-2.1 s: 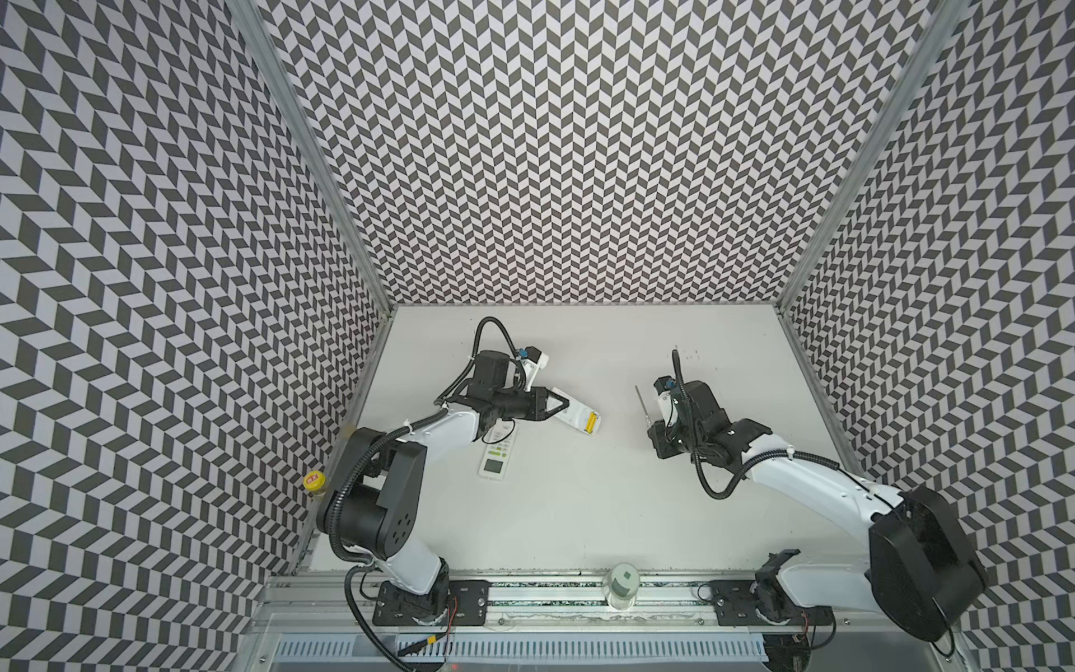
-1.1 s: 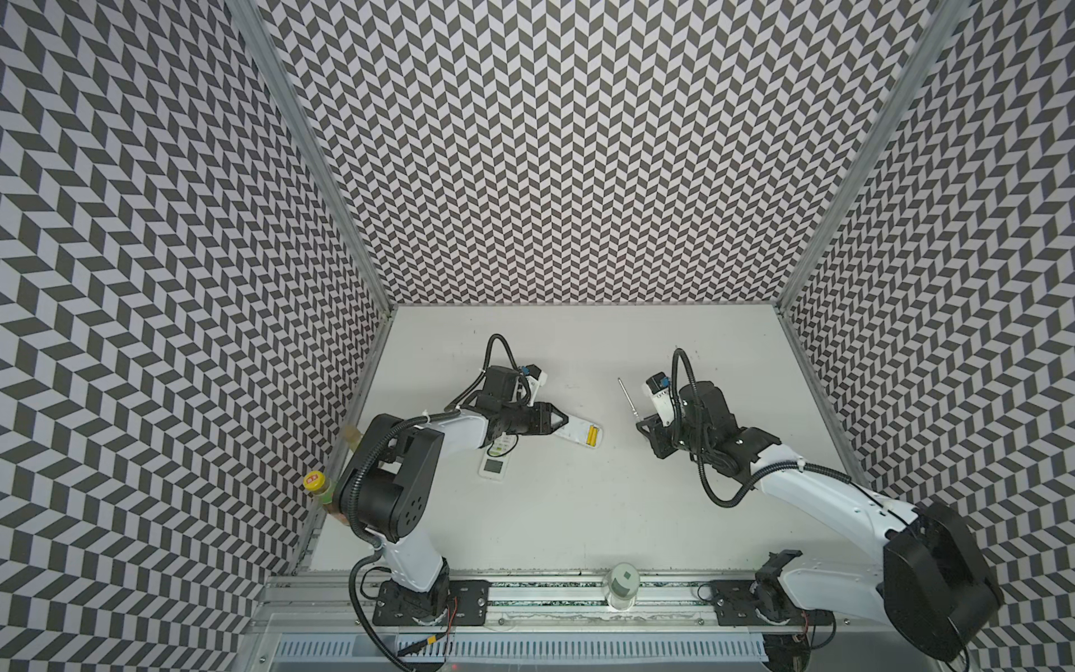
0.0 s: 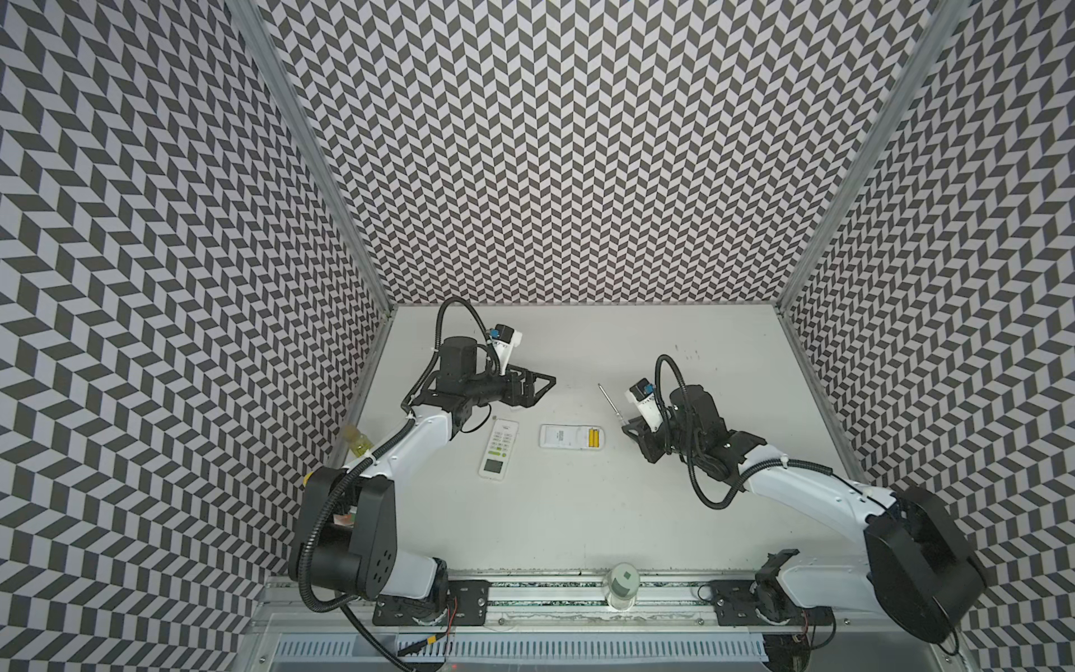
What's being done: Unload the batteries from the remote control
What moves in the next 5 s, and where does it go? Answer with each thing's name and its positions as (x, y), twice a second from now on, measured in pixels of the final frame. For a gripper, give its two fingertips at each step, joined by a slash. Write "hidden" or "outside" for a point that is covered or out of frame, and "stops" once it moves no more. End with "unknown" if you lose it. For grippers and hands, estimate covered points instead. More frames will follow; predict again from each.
clear-handled screwdriver: (615, 410) (610, 402) (603, 402) (596, 402) (598, 408) (600, 415) (601, 420) (595, 411) (578, 392) (558, 380) (558, 378)
left gripper: (556, 378)/(554, 383) (549, 370)/(549, 375) (560, 377)/(560, 381) (571, 385)/(571, 388) (575, 393)/(575, 397) (579, 402)/(579, 406) (583, 408)/(583, 412) (575, 398)/(575, 402) (554, 383)/(554, 387) (538, 376)/(538, 379) (538, 375)/(538, 378)
right gripper: (621, 427)/(628, 423) (616, 418)/(623, 415) (614, 417)/(620, 414) (611, 417)/(616, 413) (611, 421)/(615, 417) (610, 425)/(614, 420) (610, 428)/(613, 423) (612, 430)/(619, 421) (620, 419)/(630, 407) (628, 386)/(634, 380) (606, 384)/(621, 373)

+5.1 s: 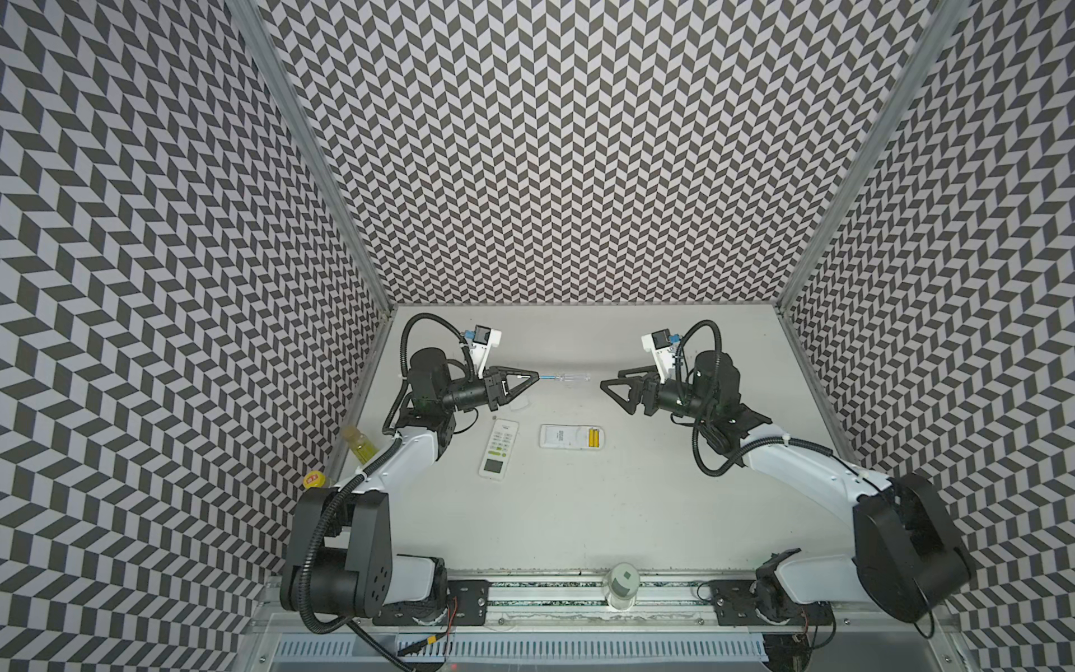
clear-handled screwdriver: (559, 378) (574, 383) (578, 385) (584, 386) (597, 386) (625, 400) (648, 412) (660, 417) (657, 417) (658, 417) (652, 428)
left gripper: (539, 375)/(539, 378) (554, 380)/(554, 383) (557, 381)/(557, 384) (558, 379)/(558, 384) (549, 370)/(554, 382) (553, 372)/(565, 395) (562, 411)/(574, 426) (564, 425)/(568, 450) (569, 427)/(571, 455) (574, 430)/(578, 455) (566, 443)/(569, 470)
right gripper: (600, 385)/(618, 373) (591, 386)/(598, 373) (582, 389)/(585, 379) (578, 392)/(579, 385) (598, 393)/(600, 388) (625, 407)/(629, 402) (645, 418)/(648, 413) (657, 422)/(660, 417) (655, 422)/(658, 417) (655, 422)/(658, 417) (652, 434)/(655, 429)

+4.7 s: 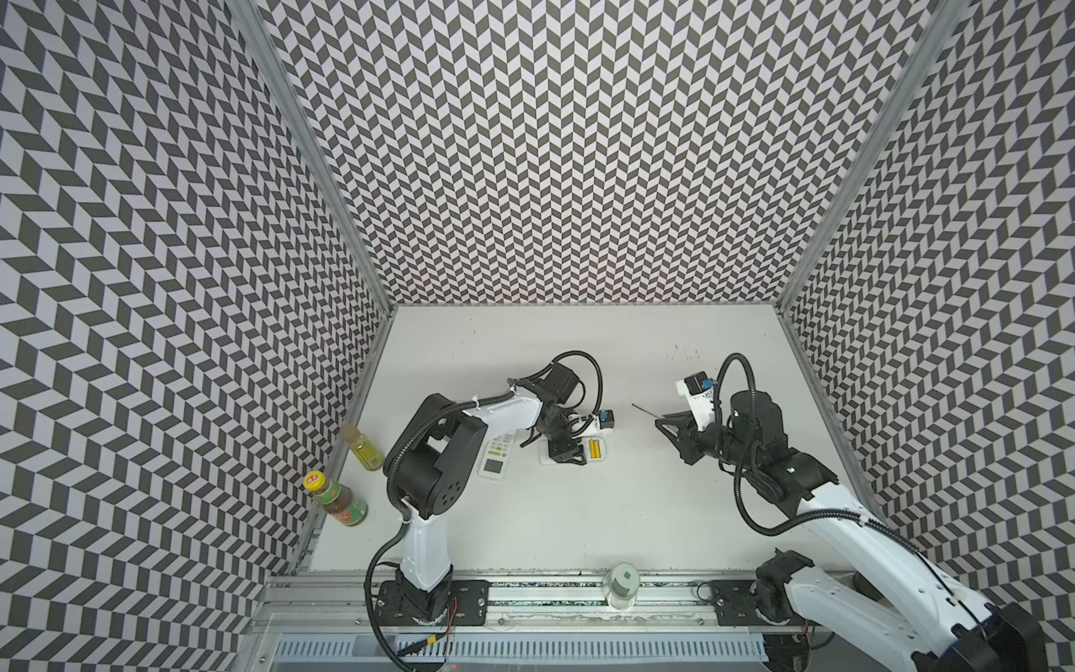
white remote with open battery compartment: (573, 450) (563, 460) (563, 465) stops
clear-handled screwdriver: (657, 418) (648, 435) (627, 480) (622, 478) (619, 476) (620, 477) (623, 482) (625, 484) (623, 484) (619, 486) (615, 489)
yellow battery: (596, 450) (586, 457) (586, 464) (589, 468) stops
left gripper: (571, 437)/(574, 464) (563, 447)/(566, 474) (563, 452)/(566, 479) (565, 457)/(568, 482) (567, 459)/(570, 485) (569, 461)/(572, 488) (569, 464)/(573, 491) (571, 464)/(574, 491) (569, 464)/(573, 491) stops
right gripper: (655, 423)/(658, 418) (650, 442)/(653, 437) (628, 486)/(630, 479) (621, 482)/(623, 475) (617, 480)/(618, 473) (617, 481)/(618, 474) (618, 486)/(620, 479) stops

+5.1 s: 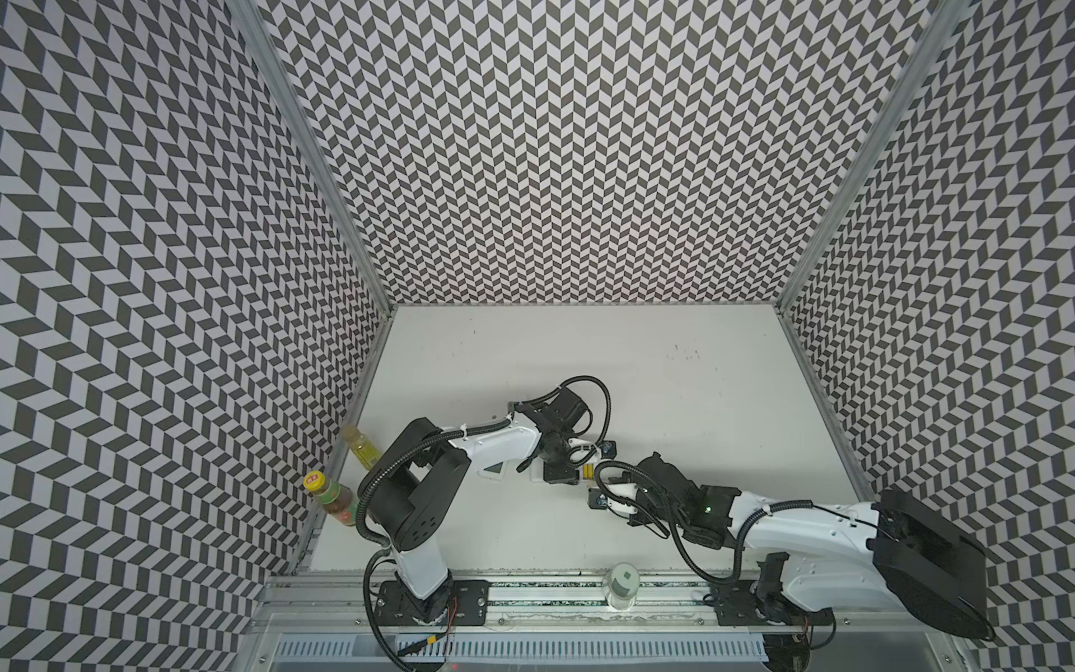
white remote with open battery compartment: (566, 470) (570, 465) (572, 465) (573, 467) (577, 457) (582, 424) (582, 405) stops
clear-handled screwdriver: (615, 489) (617, 486) (619, 481) (624, 477) (641, 473) (652, 441) (646, 427) (635, 428) stops
yellow battery: (590, 472) (594, 465) (596, 465) (597, 467) (600, 457) (603, 421) (603, 406) stops
left gripper: (568, 457)/(569, 482) (572, 452)/(574, 478) (574, 451)/(576, 478) (576, 454)/(578, 479) (579, 445)/(582, 470) (585, 411)/(587, 437) (587, 393)/(586, 416) (590, 392)/(588, 411) stops
right gripper: (615, 494)/(620, 487) (617, 491)/(622, 485) (621, 486)/(626, 479) (625, 482)/(631, 475) (643, 480)/(648, 473) (650, 445)/(655, 440) (642, 430)/(646, 425) (630, 431)/(633, 426) (626, 428)/(629, 423) stops

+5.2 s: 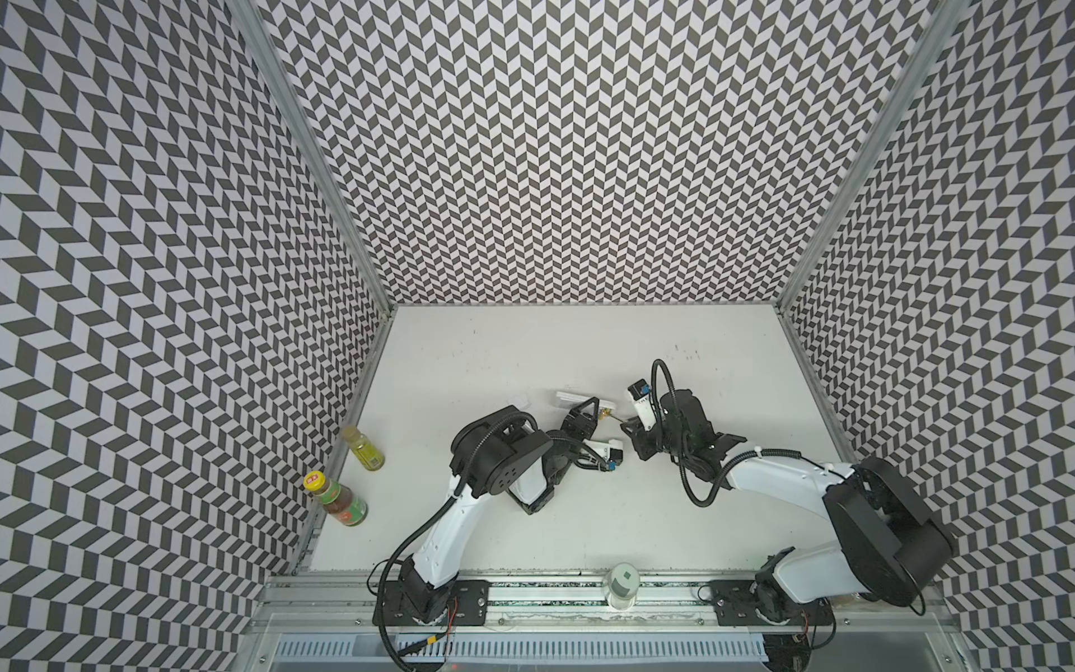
white remote with open battery compartment: (586, 403) (588, 402) (584, 368) (590, 356) (577, 391) (566, 417) stops
clear-handled screwdriver: (628, 425) (630, 427) (643, 403) (661, 390) (659, 400) (655, 411) (647, 423) (636, 428) (626, 432) (615, 422) (598, 407)
yellow battery: (605, 413) (603, 438) stops
left gripper: (596, 398)/(593, 413) (600, 398)/(595, 413) (593, 361)/(591, 378) (595, 347)/(597, 365) (574, 385)/(586, 399) (557, 414)/(576, 426) (554, 412)/(573, 420) (556, 409)/(564, 421) (558, 406)/(556, 423) (566, 406)/(561, 423) (578, 418)/(577, 428)
right gripper: (620, 425)/(625, 420) (623, 428)/(628, 422) (638, 408)/(643, 403) (658, 396)/(663, 391) (653, 405)/(658, 400) (648, 414)/(653, 409) (640, 427)/(645, 422) (629, 430)/(634, 425) (619, 434)/(623, 429) (608, 423)/(611, 418) (591, 409)/(595, 404)

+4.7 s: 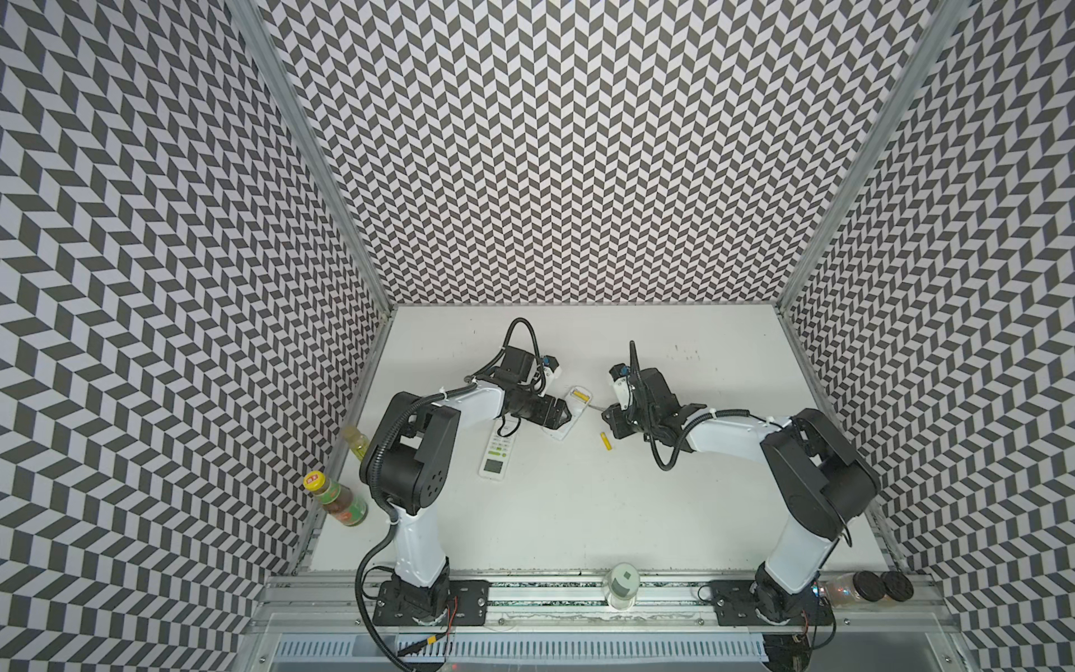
white remote with open battery compartment: (569, 412) (569, 410) (573, 412) (575, 415) (577, 416) (582, 412) (588, 407) (589, 408) (590, 408) (591, 412) (590, 428)
clear-handled screwdriver: (608, 413) (591, 403) (593, 399) (596, 405) (596, 414) (603, 418) (614, 411) (634, 397) (665, 400) (666, 408) (643, 418)
yellow battery: (606, 442) (606, 442) (606, 442) (606, 442) hidden hidden (636, 436) (643, 432) stops
left gripper: (568, 408)/(564, 423) (584, 425)/(586, 432) (567, 395)/(566, 403) (561, 385)/(558, 394) (567, 398)/(564, 406) (571, 407)/(570, 416) (571, 404)/(570, 417) (569, 401)/(569, 419) (568, 413)/(581, 430) (568, 414)/(580, 432) (567, 426)/(574, 447)
right gripper: (601, 415)/(605, 410) (584, 405)/(588, 400) (586, 401)/(589, 396) (589, 407)/(593, 402) (592, 423)/(596, 417) (598, 428)/(603, 422) (607, 415)/(610, 410) (625, 400)/(627, 395) (656, 403)/(658, 398) (658, 411)/(660, 406) (636, 421)/(637, 416)

